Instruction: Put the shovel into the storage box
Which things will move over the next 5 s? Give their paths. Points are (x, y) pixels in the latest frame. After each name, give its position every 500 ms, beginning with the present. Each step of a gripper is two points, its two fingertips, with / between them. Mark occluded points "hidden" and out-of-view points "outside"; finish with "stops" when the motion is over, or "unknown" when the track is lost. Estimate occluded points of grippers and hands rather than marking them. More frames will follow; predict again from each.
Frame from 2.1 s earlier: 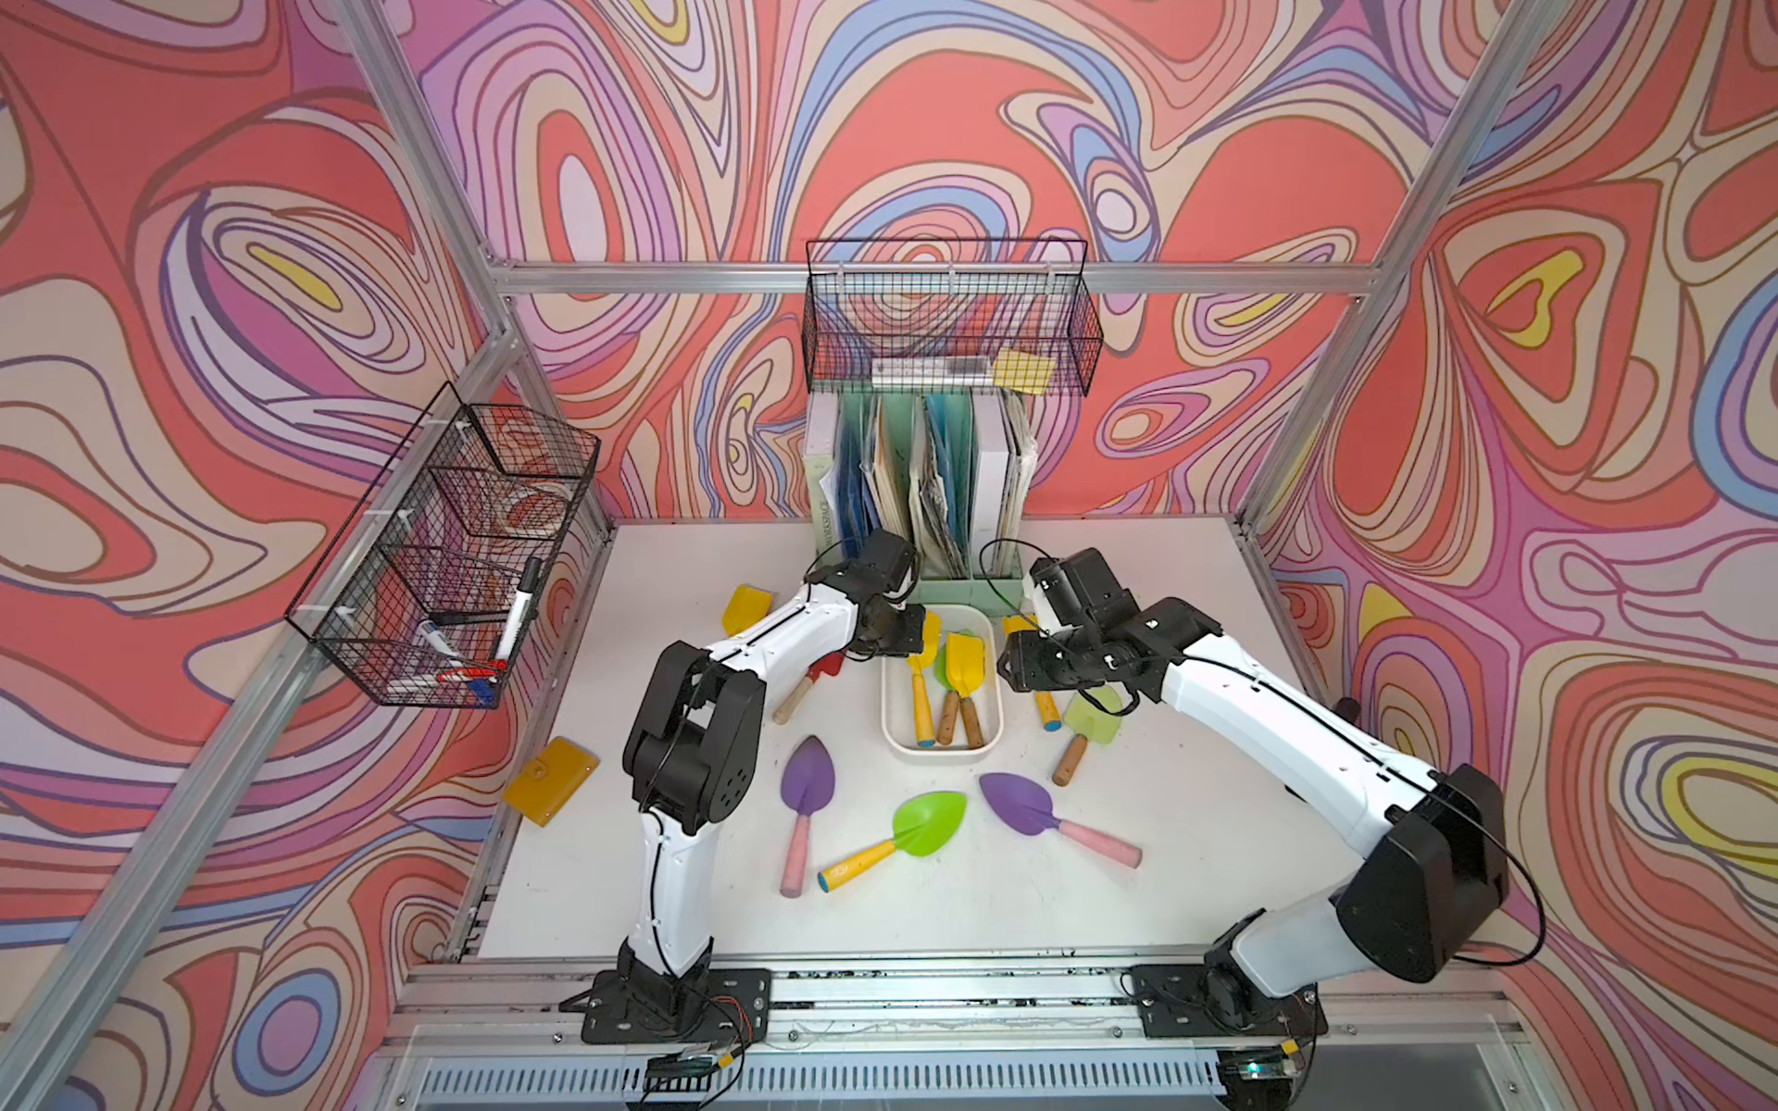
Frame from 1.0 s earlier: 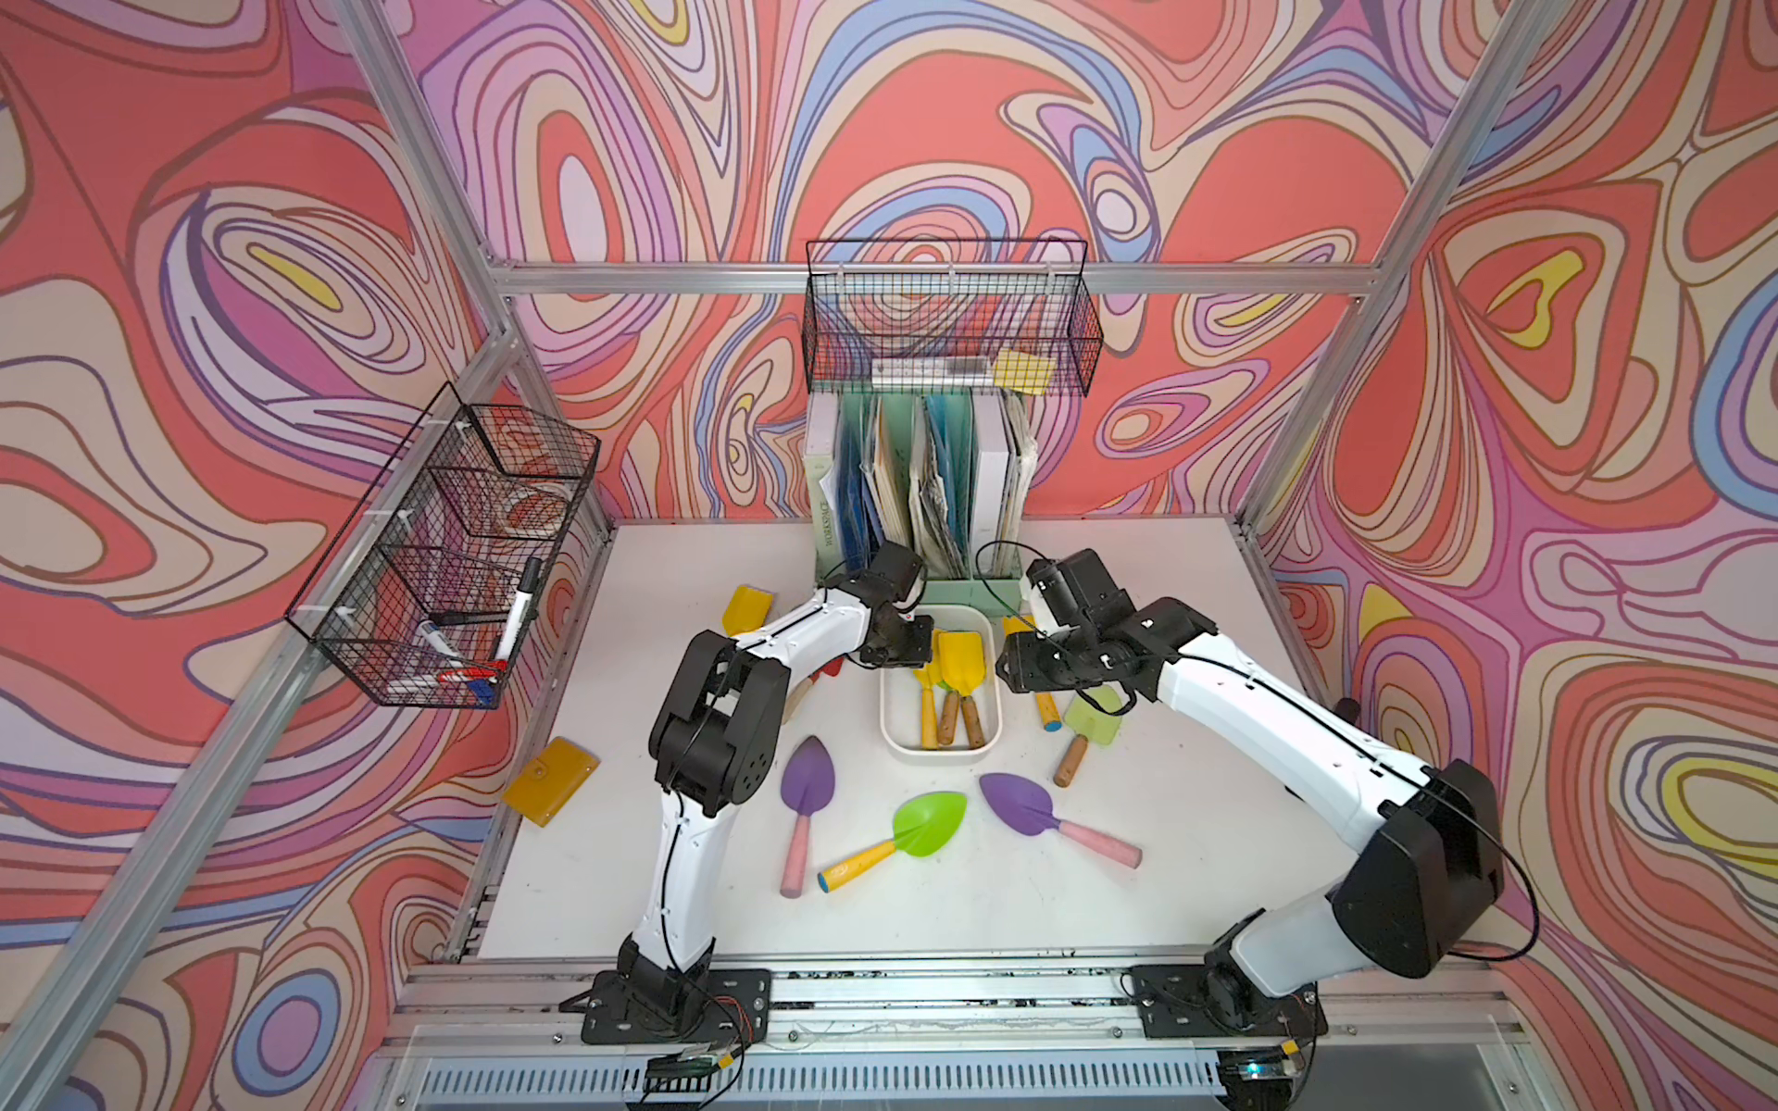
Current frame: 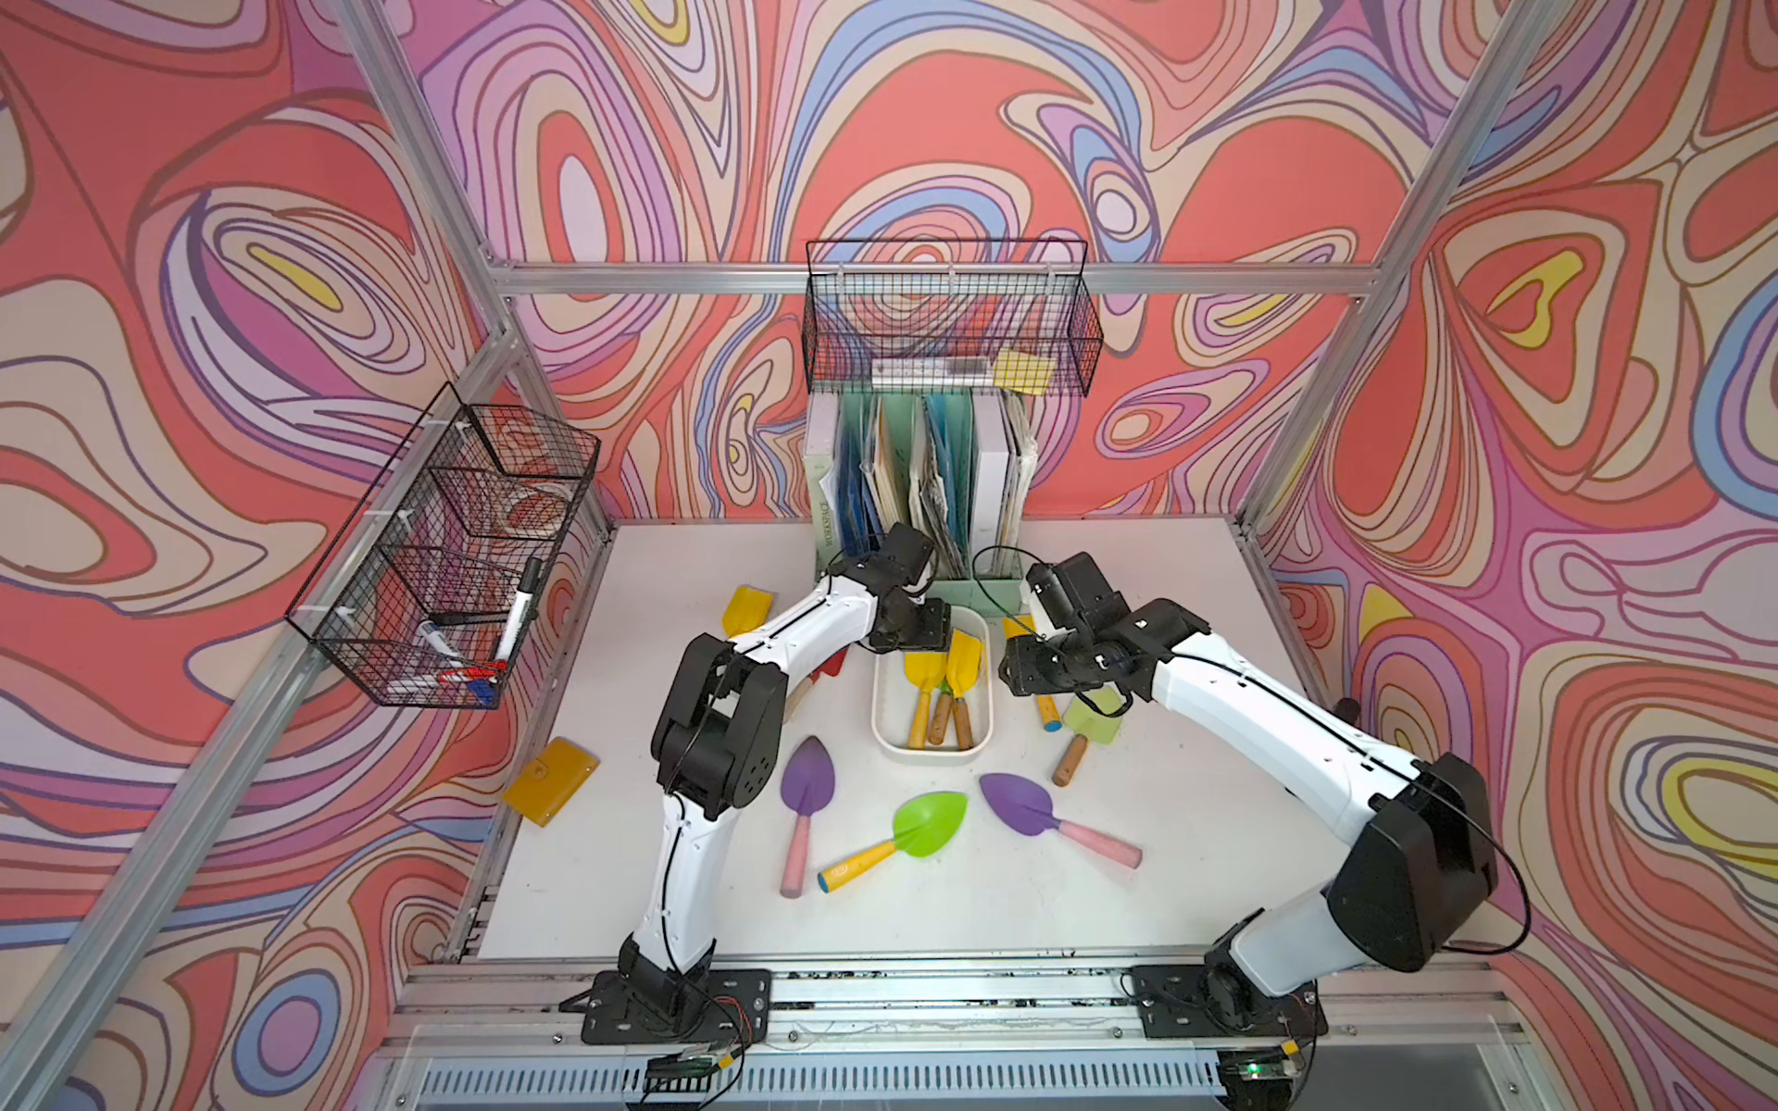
yellow shovel with blue-tipped handle: (1034, 669) (1033, 669) (1032, 669) (1031, 669) (1031, 658) (1031, 639) (1011, 636) (1003, 636) (1000, 636) stops
robot's left gripper: (911, 640)/(949, 639) (904, 630)/(944, 629) (898, 608)/(947, 607) (904, 615)/(953, 614) (915, 615)/(964, 613) (934, 620)/(981, 616) (953, 616)/(991, 612) (965, 612)/(983, 609) (971, 608)/(981, 607) stops
robot's right gripper: (1003, 673)/(1038, 671) (1015, 685)/(1049, 684) (1033, 710)/(1062, 709) (1030, 709)/(1046, 709) (1034, 699)/(1051, 699) (1030, 687)/(1047, 686) (1008, 686)/(1025, 685) (1001, 685)/(1018, 684) (998, 687)/(1015, 686) (996, 686)/(1013, 686) (987, 674)/(1020, 674)

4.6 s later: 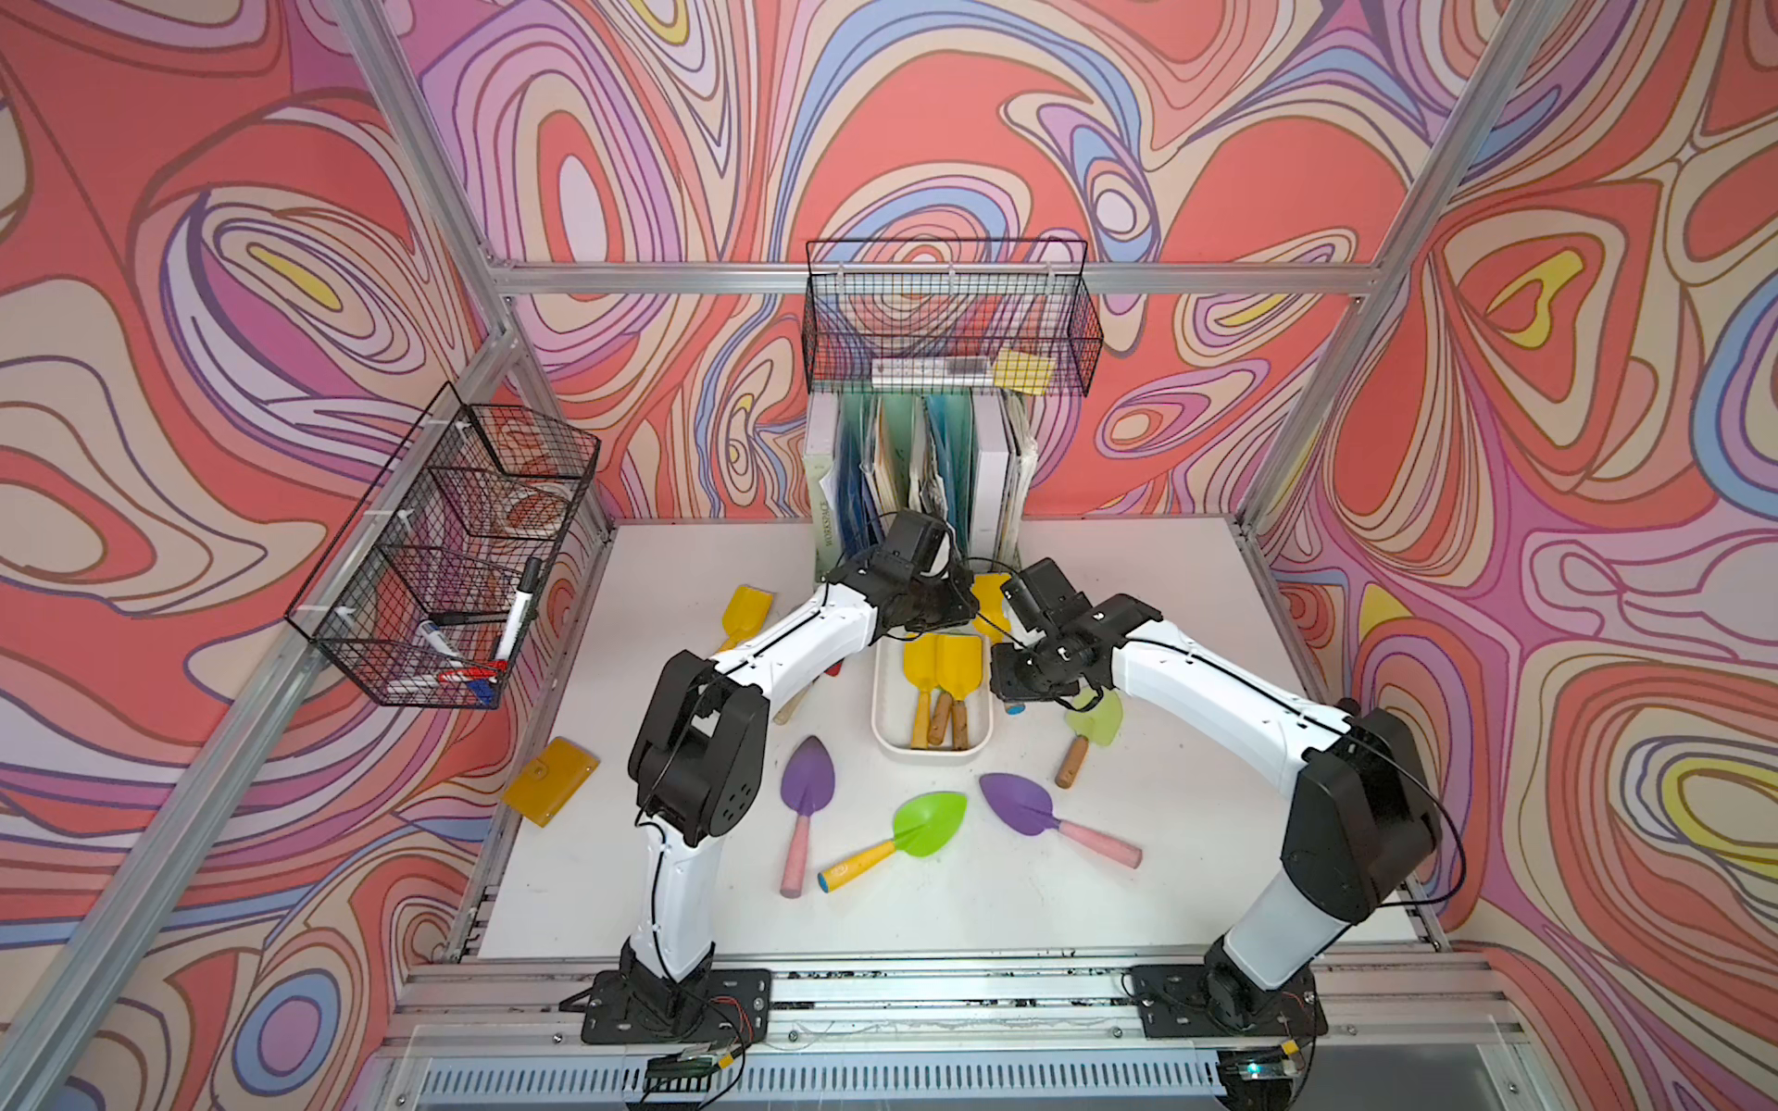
yellow shovel with blue-tipped handle: (997, 636) (986, 631) (946, 639) (917, 653) (913, 664) (910, 674) stops
robot's left gripper: (974, 606)/(977, 606) (962, 599)/(965, 599) (914, 602)/(917, 603) (899, 619)/(902, 620) (899, 619)/(902, 620) (901, 628)/(904, 628) (900, 642)/(903, 643) (892, 645)/(908, 648) (889, 634)/(912, 639) (877, 604)/(927, 614) (891, 624)/(949, 634)
robot's right gripper: (995, 687)/(1013, 686) (989, 670)/(1023, 669) (1003, 671)/(1037, 669) (1005, 675)/(1039, 673) (1005, 675)/(1039, 674) (1005, 677)/(1038, 675) (1005, 678)/(1038, 677) (1004, 680)/(1036, 679) (1005, 680)/(1038, 679) (1061, 736)/(1099, 744) (1060, 755)/(1099, 769)

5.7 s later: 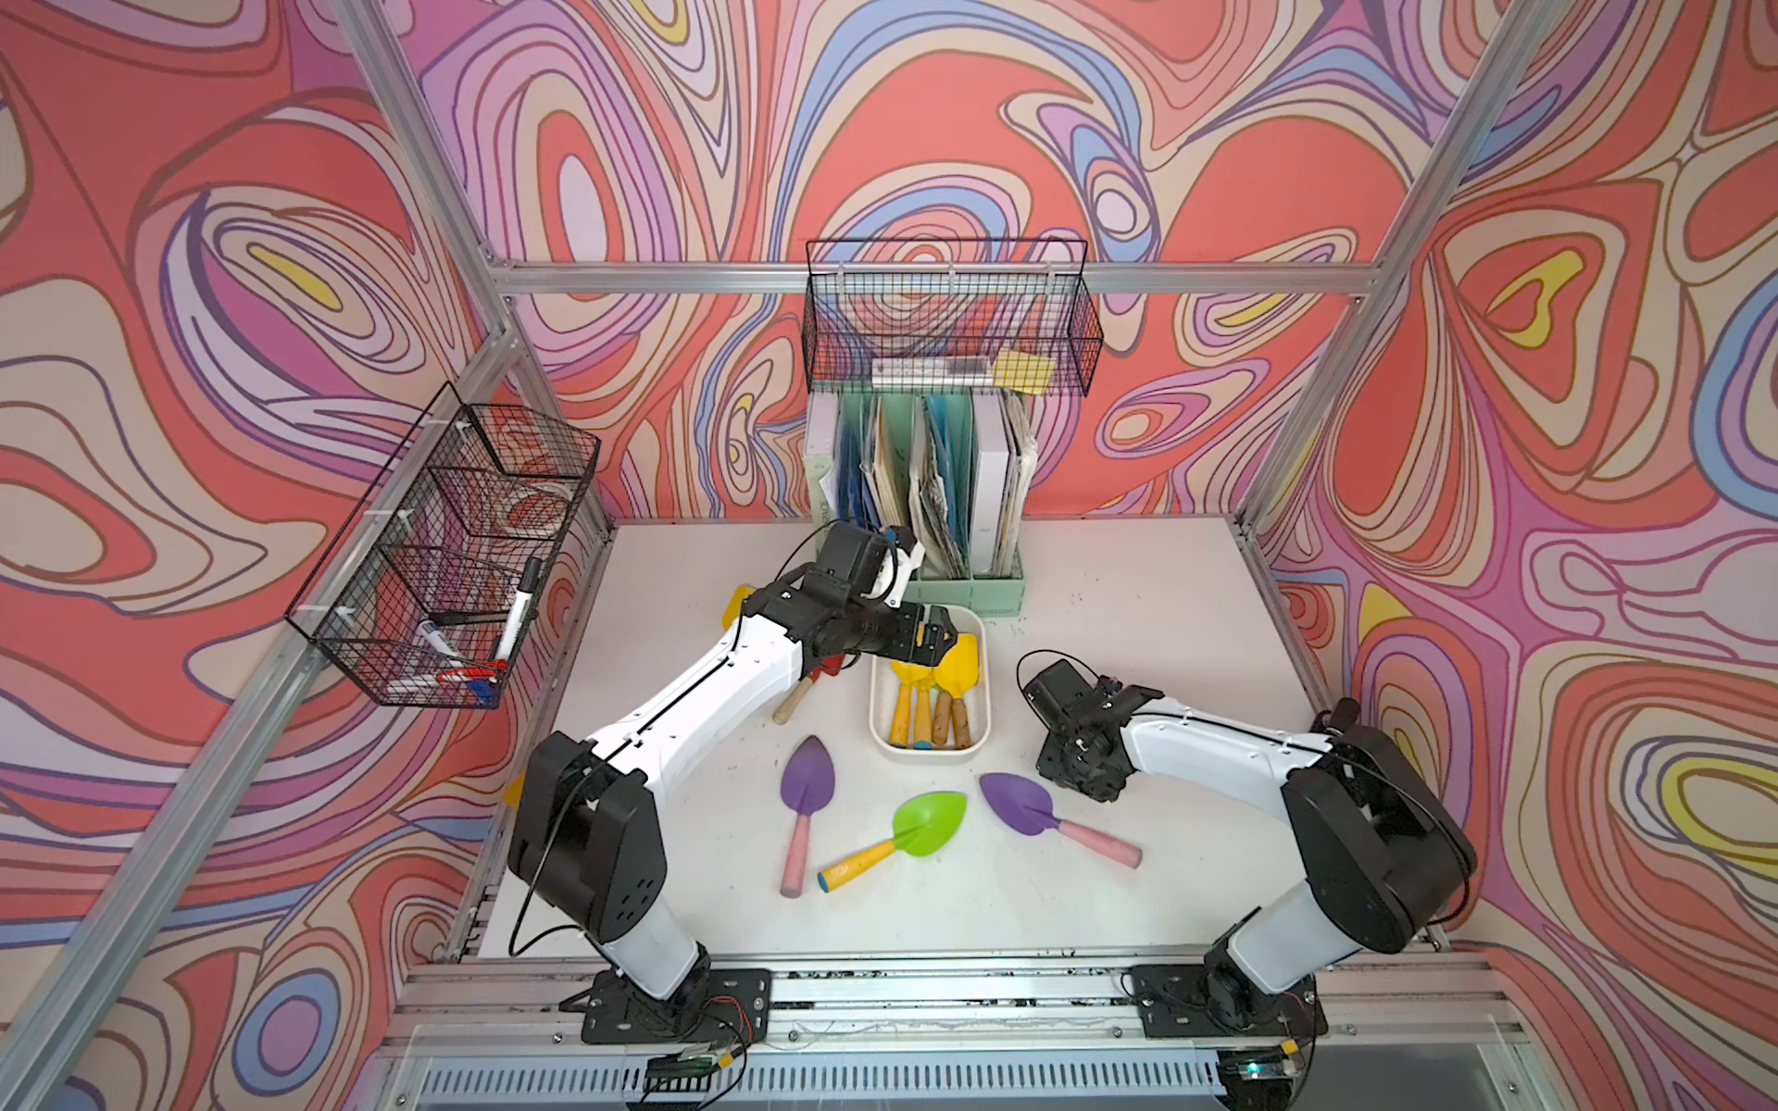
pale green shovel with wooden handle: hidden hidden (1047, 680) (1031, 669) (1012, 657) (1000, 651) (992, 647) (986, 644) (941, 640) (922, 657) (913, 671)
robot's left gripper: (898, 627)/(956, 639) (904, 630)/(960, 640) (929, 636)/(981, 637) (950, 640)/(997, 634) (972, 625)/(996, 620) (978, 627)/(988, 625) (981, 626)/(984, 624) (970, 624)/(973, 623) (921, 618)/(924, 617) (912, 642)/(915, 642) (901, 648)/(904, 647)
robot's right gripper: (1056, 767)/(1086, 781) (1062, 769)/(1078, 776) (1050, 741)/(1068, 743) (1023, 715)/(1039, 714) (1010, 706)/(1026, 705) (997, 696)/(1013, 695) (995, 697)/(1012, 696) (989, 682)/(1024, 681) (1012, 688)/(1046, 687) stops

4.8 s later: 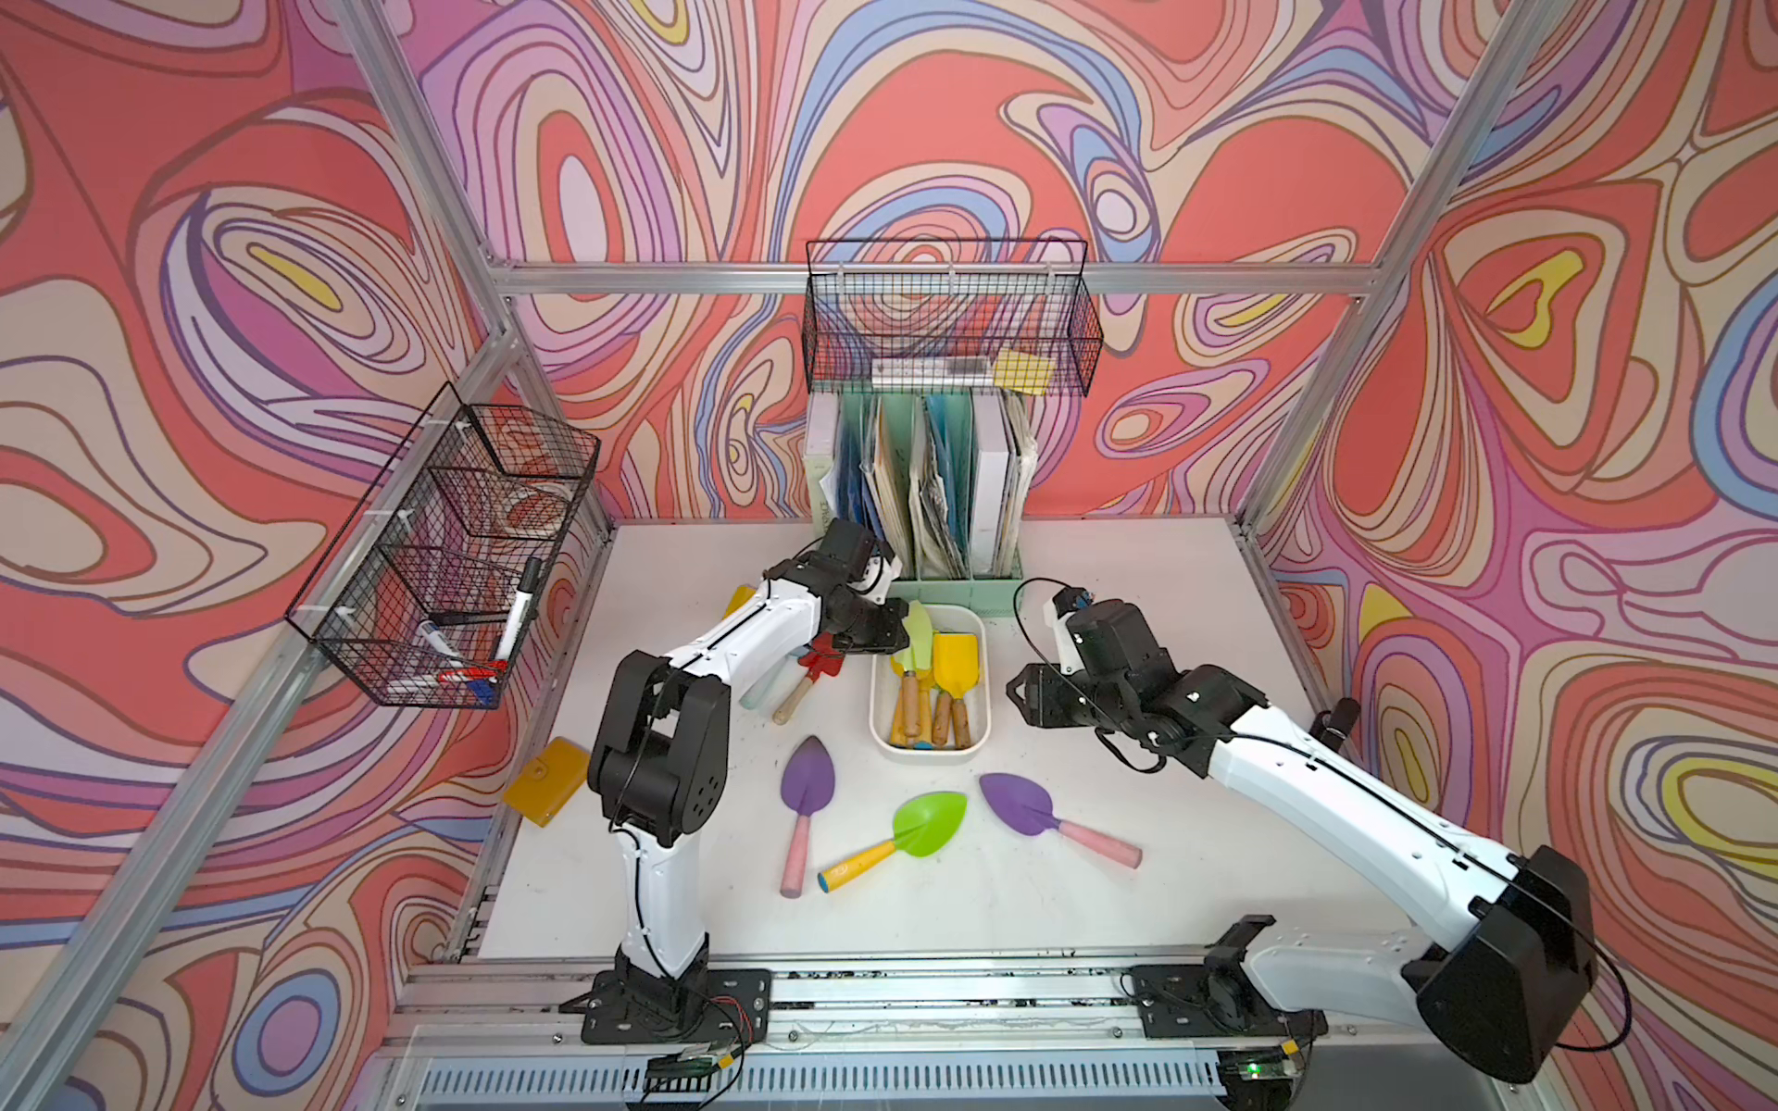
purple shovel with pink handle: (1056, 819) (1056, 819) (1056, 819) (1056, 819) (1056, 819) (1056, 819) (1056, 819) (1056, 819) (1058, 817) (1056, 794) (1047, 725)
robot's left gripper: (905, 643)/(907, 643) (901, 653)/(903, 653) (897, 661)/(911, 661) (893, 652)/(918, 651) (891, 642)/(927, 642) (889, 608)/(935, 608) stops
robot's right gripper: (1010, 690)/(1045, 689) (1009, 692)/(1043, 691) (1008, 693)/(1042, 692) (1007, 693)/(1041, 692) (1015, 702)/(1050, 702) (1052, 750)/(1083, 730) (1103, 857)/(1114, 819) (1090, 864)/(1101, 828) (1094, 859)/(1103, 833) (1097, 848)/(1102, 833) (1082, 763)/(1090, 748)

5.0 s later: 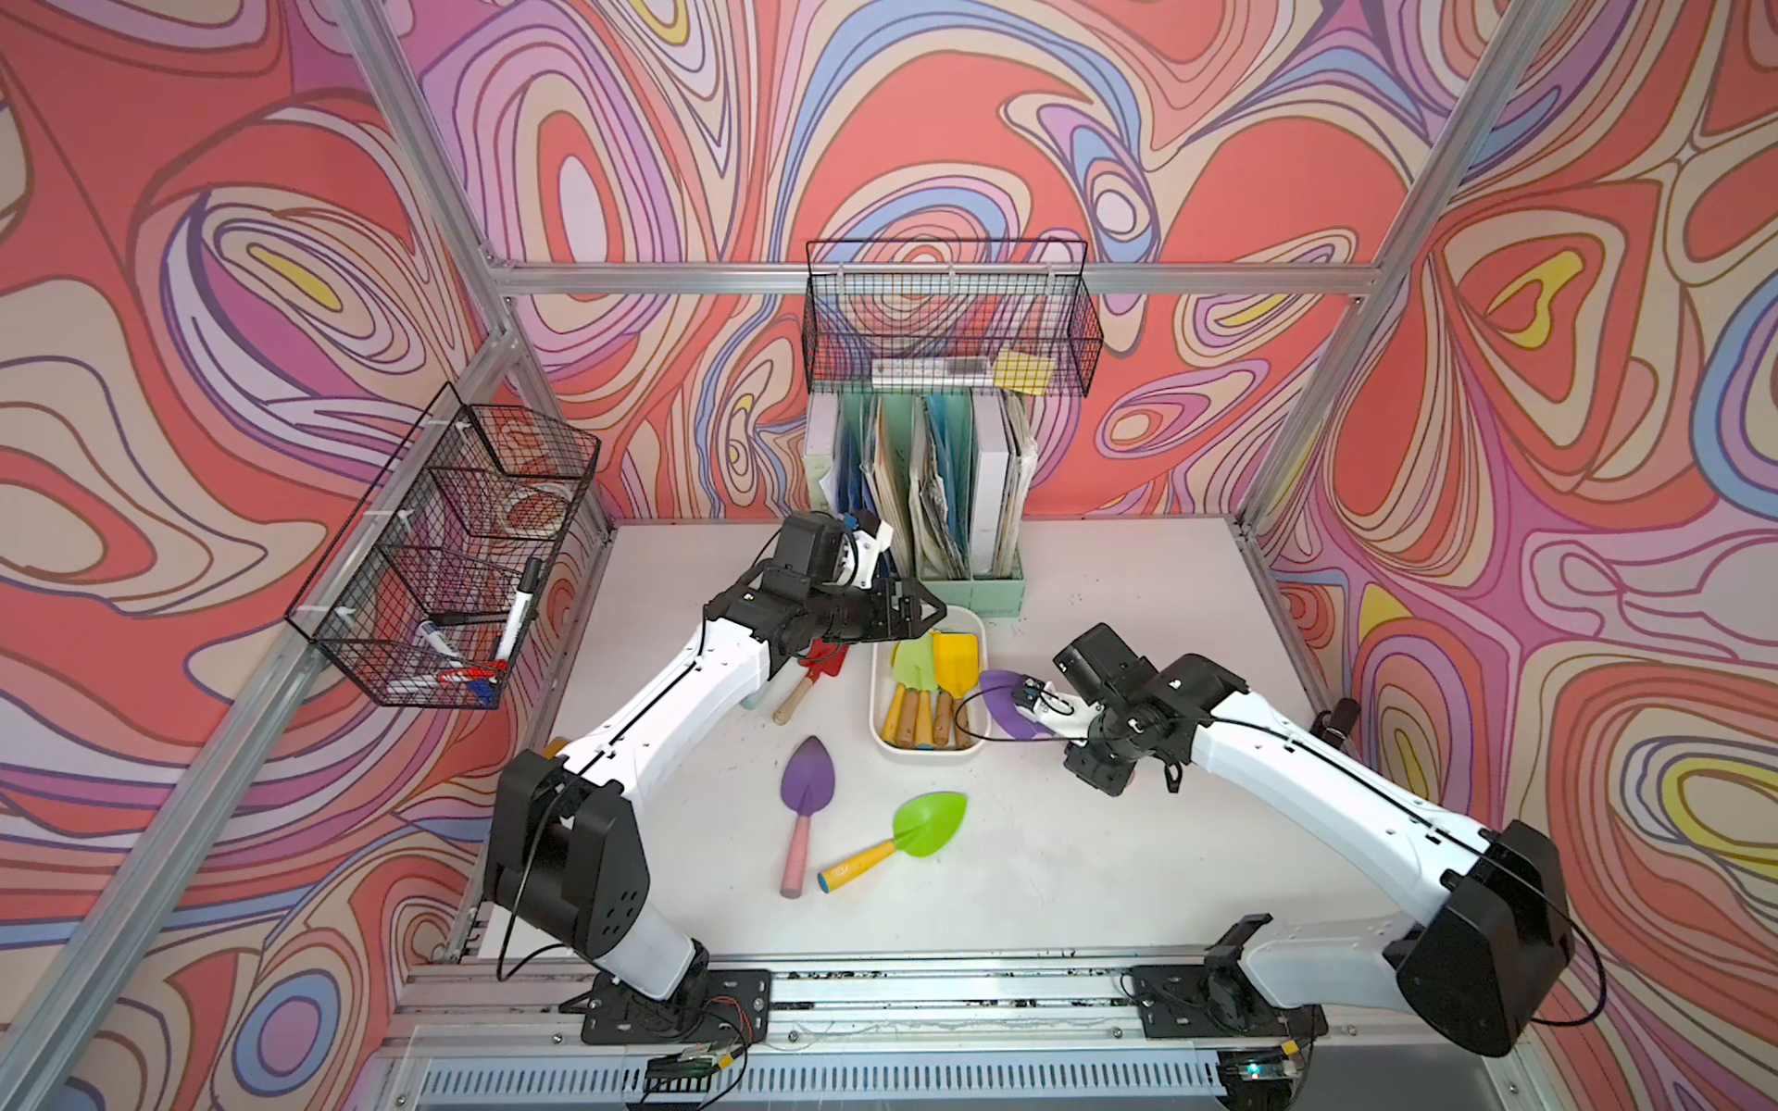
purple shovel with pink handle: (1047, 725) (1020, 675) (1006, 658) (996, 655) (988, 653) (982, 653) (953, 628) (936, 644) (931, 655) (933, 667) (934, 675)
robot's left gripper: (900, 617)/(945, 612) (923, 622)/(965, 616) (931, 626)/(967, 619) (948, 630)/(970, 626) (964, 624)/(971, 623) (965, 623)/(967, 622) (933, 595)/(936, 595) (927, 612)/(929, 612) (924, 621)/(926, 621) (927, 638)/(929, 638) (925, 650)/(929, 651)
robot's right gripper: (1082, 763)/(1090, 748) (1037, 718)/(1051, 708) (1013, 708)/(1027, 701) (1000, 702)/(1014, 696) (997, 703)/(1010, 697) (992, 704)/(1013, 695) (996, 696)/(1024, 684) (1004, 714)/(1030, 702) (1005, 721)/(1031, 709) stops

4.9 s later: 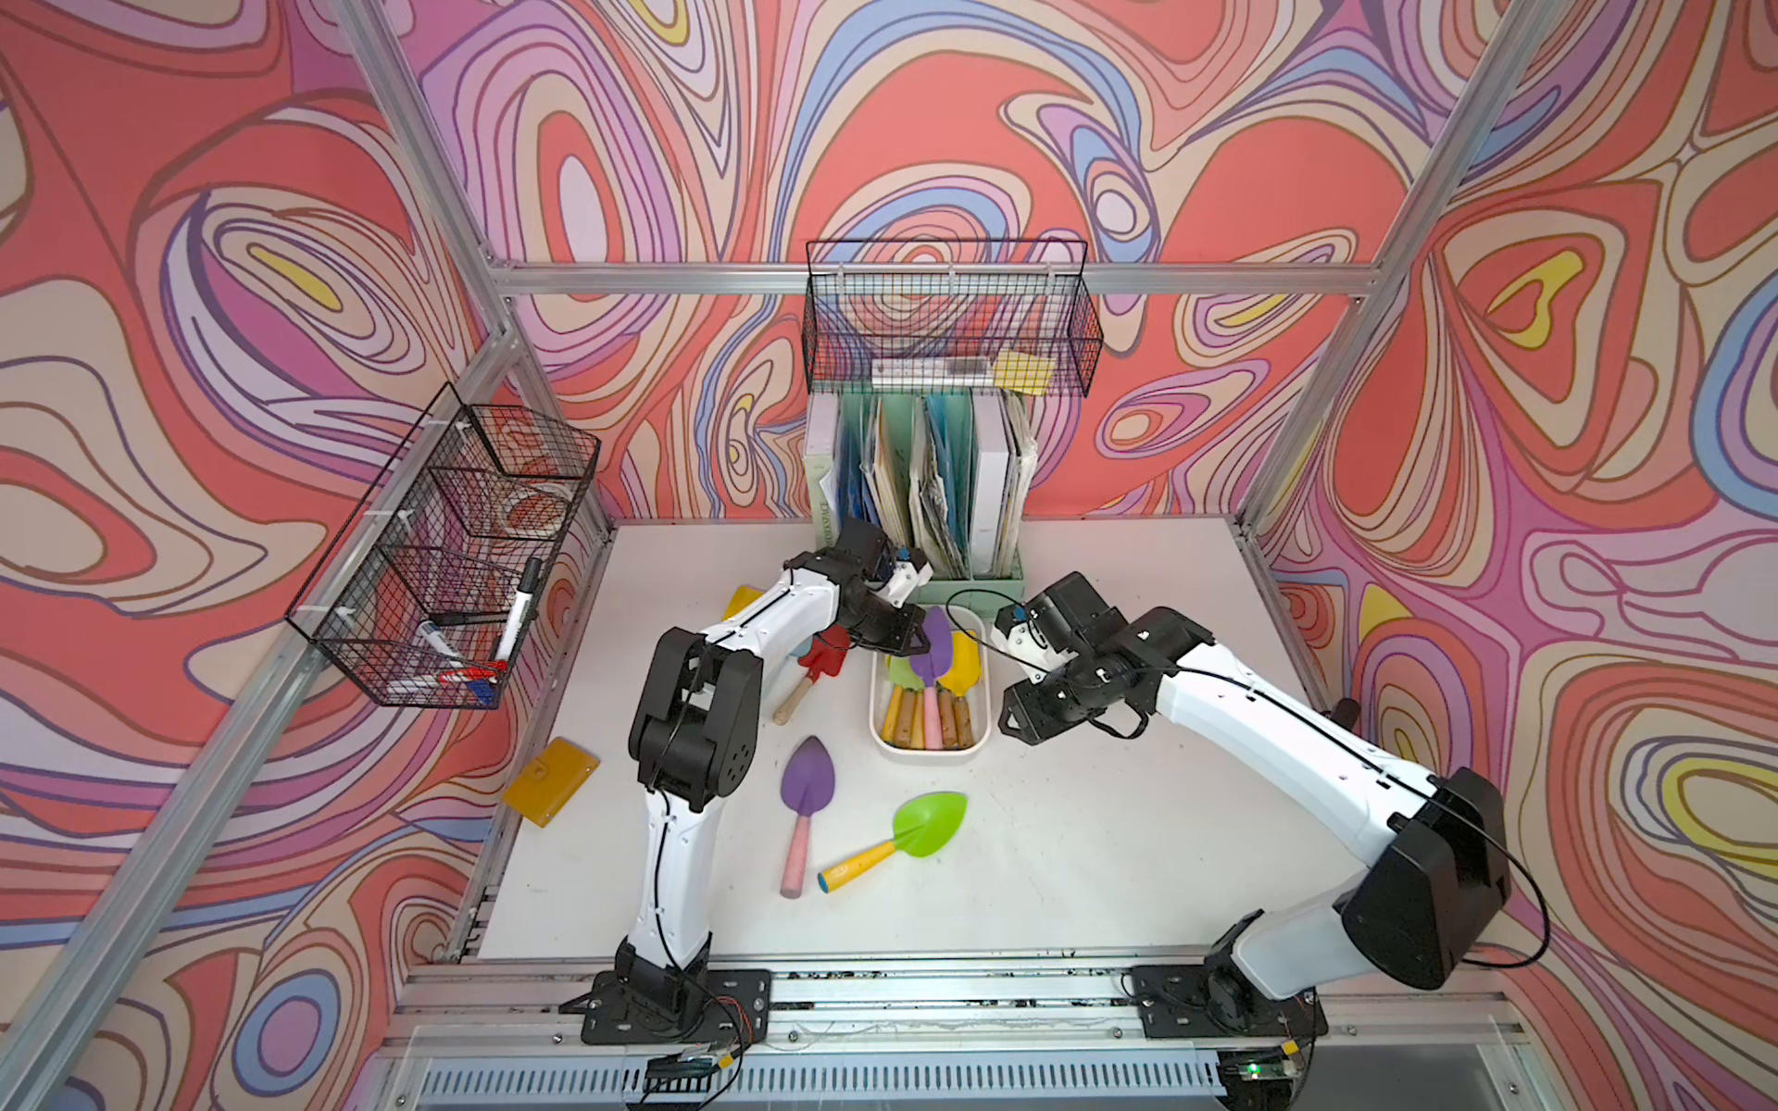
green shovel with yellow handle: (897, 839) (897, 839) (897, 839) (897, 839) (897, 839) (897, 839) (897, 839) (897, 839) (895, 839) (892, 839) (905, 800)
robot's left gripper: (926, 648)/(928, 649) (918, 653)/(933, 655) (916, 655)/(936, 659) (904, 606)/(937, 615) (861, 684)/(910, 698) (822, 845)/(883, 882) (821, 842)/(882, 885) (828, 857)/(884, 900) (836, 878)/(863, 897) (843, 878)/(860, 889) (864, 839)/(883, 849)
robot's right gripper: (1004, 728)/(1029, 716) (1004, 728)/(1029, 716) (1004, 730)/(1029, 718) (1008, 741)/(1033, 732) (1014, 748)/(1038, 742) (1019, 751)/(1044, 744) (1035, 767)/(1059, 759) stops

